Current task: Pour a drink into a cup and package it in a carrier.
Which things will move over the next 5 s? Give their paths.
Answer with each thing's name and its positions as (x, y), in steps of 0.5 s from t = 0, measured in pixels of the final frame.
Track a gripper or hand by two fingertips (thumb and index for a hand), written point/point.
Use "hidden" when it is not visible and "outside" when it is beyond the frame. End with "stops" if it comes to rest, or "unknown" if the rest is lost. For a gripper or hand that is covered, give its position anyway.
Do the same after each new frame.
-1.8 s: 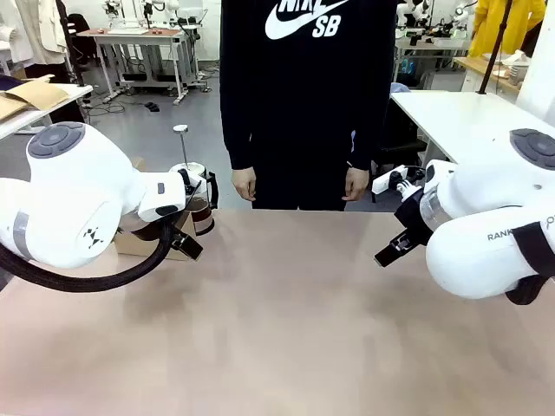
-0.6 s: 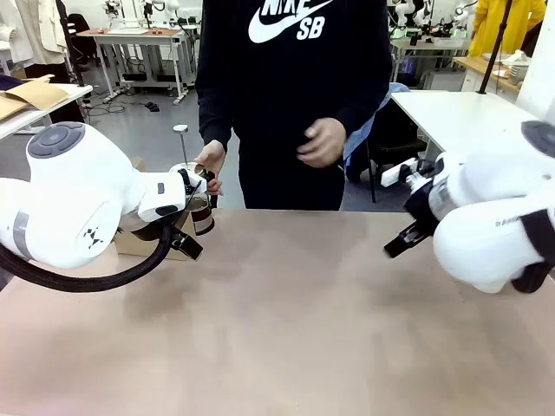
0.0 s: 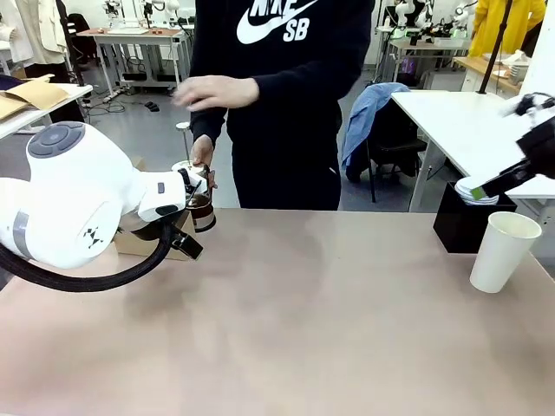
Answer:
glass French press: (196, 197) (196, 197) (196, 197) (196, 197) (196, 197) (196, 197) (196, 197) (196, 197) (196, 197) (196, 197) (195, 169)
hand on the left: (195, 164)/(206, 174) (195, 164)/(205, 174) (194, 164)/(205, 174) (193, 164)/(205, 174) (193, 164)/(205, 174) (193, 163)/(205, 174) (193, 163)/(205, 174) (193, 163)/(205, 174) (193, 163)/(205, 174) (193, 164)/(205, 174) (188, 137)/(197, 148)
hand on the right: (188, 108)/(173, 96) (181, 124)/(157, 127) (177, 132)/(149, 141) (174, 124)/(149, 143) (172, 121)/(150, 147) (172, 125)/(150, 152) (172, 127)/(151, 156) (171, 128)/(151, 159) (172, 136)/(155, 165) (173, 143)/(159, 170) (178, 118)/(165, 140)
robot's right gripper: (500, 179)/(471, 194) (480, 186)/(452, 202) (521, 113)/(506, 126) outside outside outside outside outside (535, 252)/(544, 276) (528, 249)/(529, 272) (532, 249)/(529, 269)

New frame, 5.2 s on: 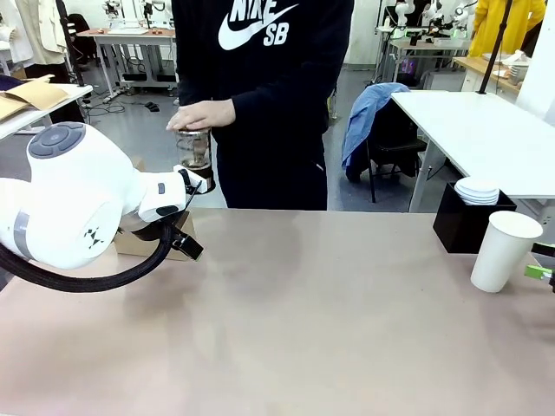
glass French press: (195, 159) (200, 131) (210, 132) (217, 129) (224, 126) (230, 124) (234, 122) (242, 122) (259, 124) (282, 127) (307, 133)
white paper cup: (504, 251) (504, 251) (502, 250) (502, 239) (503, 228) (488, 208) (411, 177) (360, 182) (354, 188) stops
hand on the left: (186, 127)/(194, 138) (184, 97)/(192, 110) (194, 96)/(201, 109) (204, 94)/(208, 108) (213, 92)/(215, 106) (221, 90)/(221, 104) (226, 88)/(225, 102) (236, 87)/(233, 102) (251, 89)/(248, 106) (272, 94)/(268, 111) (305, 101)/(296, 114)
hand on the right: (180, 108)/(167, 128) (184, 79)/(174, 96) (193, 76)/(185, 95) (204, 75)/(194, 91) (214, 74)/(203, 87) (224, 73)/(212, 83) (231, 72)/(219, 79) (240, 71)/(232, 77) (256, 72)/(251, 79) (283, 76)/(274, 80) (309, 84)/(321, 91)
robot's right gripper: (531, 249)/(525, 268) (523, 245)/(512, 262) (507, 237)/(496, 254) (492, 236)/(484, 249) (493, 235)/(485, 248) (491, 189)/(480, 202) (400, 159)/(386, 169) (354, 174)/(337, 186) (352, 181)/(336, 192) (356, 175)/(340, 186) (355, 175)/(339, 186)

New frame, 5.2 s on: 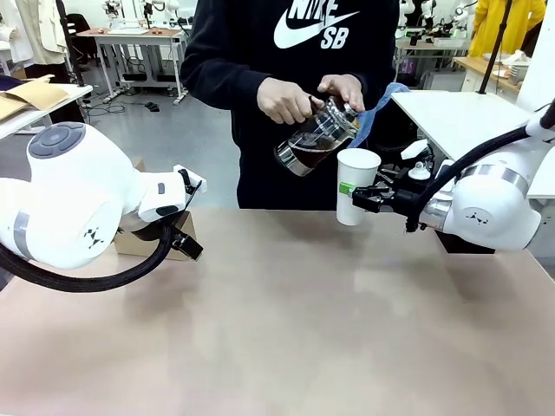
glass French press: (317, 136) (319, 138) (321, 138) (326, 136) (327, 136) (326, 137) (304, 143) (247, 155) (193, 183) (181, 193) (179, 194)
hand on the left: (322, 105)/(310, 115) (332, 106)/(319, 116) (342, 107)/(328, 117) (350, 107)/(338, 114) (351, 107)/(339, 114) (345, 108)/(333, 116) (303, 109)/(294, 124) (238, 116)/(236, 135) (196, 148)/(200, 162) (186, 159)/(193, 171) (193, 174)/(196, 184)
hand on the right: (320, 88)/(346, 99) (329, 87)/(353, 110) (337, 86)/(360, 120) (343, 91)/(367, 127) (344, 92)/(369, 128) (339, 91)/(364, 123) (301, 87)/(320, 104) (242, 94)/(239, 111) (196, 119)/(182, 145) (185, 128)/(170, 155) (228, 145)/(217, 166)

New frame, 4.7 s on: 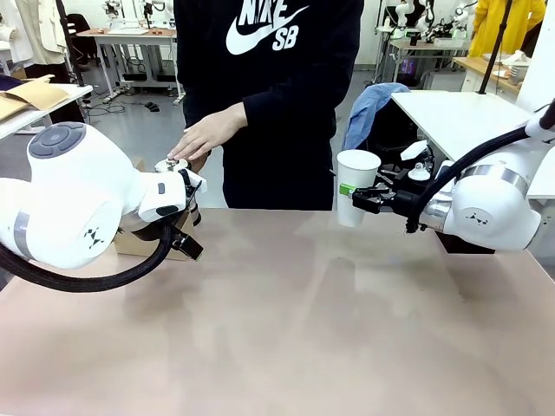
hand on the left: (186, 160)/(193, 172) (199, 183)/(199, 192) (212, 206)/(206, 211) (236, 206)/(229, 211) (261, 206)/(253, 211) (284, 203)/(276, 212) (304, 194)/(299, 217) (323, 184)/(322, 222) (339, 176)/(340, 227) (340, 176)/(341, 230) (289, 189)/(286, 222)
hand on the right: (185, 131)/(168, 157) (258, 155)/(250, 172) (330, 179)/(332, 186) (378, 178)/(383, 186) (426, 177)/(434, 185) (455, 175)/(466, 184) (413, 168)/(422, 180) (370, 162)/(379, 176) (335, 157)/(343, 173) (335, 156)/(342, 174) (340, 170)/(345, 185)

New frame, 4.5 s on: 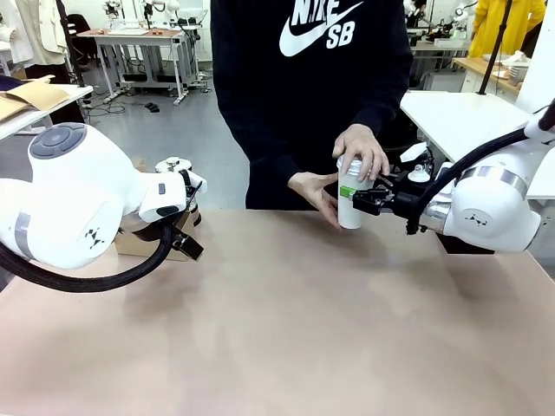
glass French press: (179, 194) (179, 194) (179, 194) (179, 194) (179, 194) (179, 194) (185, 193) (218, 177) (294, 142) (382, 114) (425, 99)
white paper cup: (356, 192) (356, 191) (356, 190) (356, 190) (361, 171) (394, 110) (427, 66) (432, 62) stops
white plastic lid: (358, 163) (358, 162) (358, 161) (358, 161) (364, 140) (403, 65) (441, 10) (447, 4) stops
hand on the left: (340, 176)/(341, 230) (289, 189)/(286, 222) (238, 202)/(231, 214) (193, 177)/(197, 187) (175, 157)/(187, 171) (179, 158)/(190, 170) (185, 157)/(195, 170) (213, 140)/(214, 155) (280, 113)/(280, 128) (364, 88)/(368, 101) (406, 78)/(411, 89)
hand on the right: (335, 156)/(342, 174) (340, 170)/(345, 185) (345, 185)/(347, 196) (353, 196)/(354, 205) (354, 203)/(358, 210) (349, 207)/(354, 212) (344, 204)/(341, 210) (340, 193)/(333, 199) (339, 173)/(332, 176) outside outside
robot's left gripper: (199, 259)/(171, 239) (199, 259)/(171, 239) (199, 259)/(171, 239) (199, 259)/(171, 239) (199, 259)/(171, 239) (199, 259)/(171, 239) (199, 259)/(171, 239) (199, 259)/(171, 239) (199, 259)/(171, 239) (197, 244)/(168, 224) (195, 177)/(153, 162)
robot's right gripper: (355, 178)/(340, 189) (355, 178)/(339, 188) (355, 178)/(339, 188) (355, 178)/(339, 188) (357, 166)/(342, 178) (384, 96)/(371, 108) (425, 37)/(415, 51) stops

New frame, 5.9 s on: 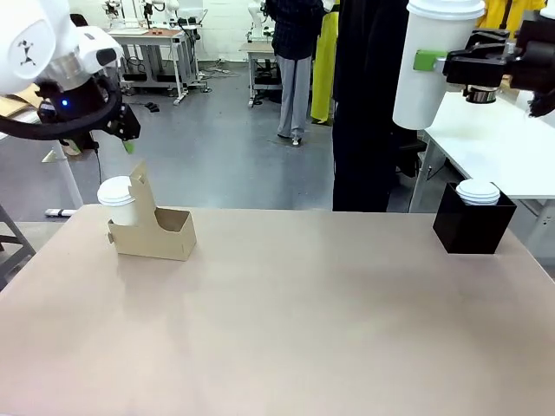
glass French press: (483, 78) (491, 93) (499, 106) (503, 113) stops
brown cardboard cup carrier: (152, 224) (152, 224) (152, 224) (152, 224) (152, 224) (158, 223) (165, 223) (199, 243) (233, 270) (241, 281) (243, 281)
white lidded cup: (124, 211) (124, 211) (124, 211) (124, 211) (124, 211) (129, 210) (135, 210) (168, 228) (206, 249) (218, 253) (220, 252)
hand on the left: (461, 68)/(467, 76) (476, 82)/(481, 90) (490, 94)/(493, 103) (494, 100)/(497, 110) (484, 110)/(482, 120) (452, 130)/(452, 138) (413, 154)/(418, 158) (398, 163)/(405, 166) (396, 163)/(403, 166) (386, 161)/(394, 165) (375, 159)/(382, 164)
robot's left gripper: (130, 150)/(84, 146) (136, 166)/(92, 165) (139, 165)/(95, 164) (146, 175)/(120, 173) (149, 174)/(127, 173) (141, 177)/(140, 177) (144, 176)/(143, 176) (180, 171)/(179, 171) (239, 222)/(237, 222) (268, 223)/(267, 222) (273, 216)/(272, 216)

